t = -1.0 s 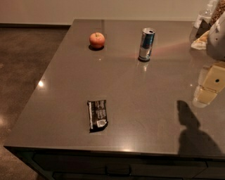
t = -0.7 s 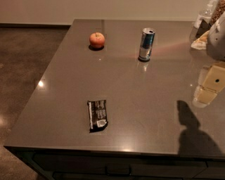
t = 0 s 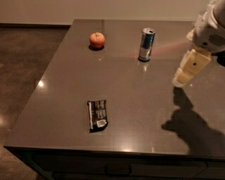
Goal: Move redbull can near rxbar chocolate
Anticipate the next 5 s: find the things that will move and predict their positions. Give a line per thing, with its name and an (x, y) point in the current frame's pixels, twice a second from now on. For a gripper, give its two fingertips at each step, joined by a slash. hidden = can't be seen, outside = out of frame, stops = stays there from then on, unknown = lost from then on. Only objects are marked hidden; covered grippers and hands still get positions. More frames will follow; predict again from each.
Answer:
slim Red Bull can: (147, 45) (147, 45) (147, 45) (147, 45) (147, 45) (147, 45) (146, 45) (144, 43) (140, 43) (137, 51) (131, 62)
robot gripper: (176, 85)/(177, 75) (163, 71)/(166, 61) (154, 59)/(157, 51) (147, 53)/(152, 45) (141, 48)/(147, 39) (137, 44)/(144, 36) (140, 44)/(144, 36) (138, 42)/(142, 35) (135, 43)/(139, 34) (133, 51)/(134, 41) (129, 63)/(128, 49)

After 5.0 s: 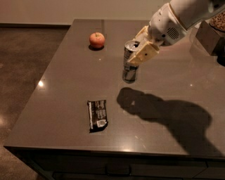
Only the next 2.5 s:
slim Red Bull can: (131, 62) (128, 71) (125, 78) (124, 85) (123, 89) (123, 90)
robot gripper: (129, 63)/(128, 49) (126, 73)/(125, 57) (125, 82)/(122, 64) (124, 89)/(120, 71) (123, 92)/(119, 75) (122, 94)/(118, 76)

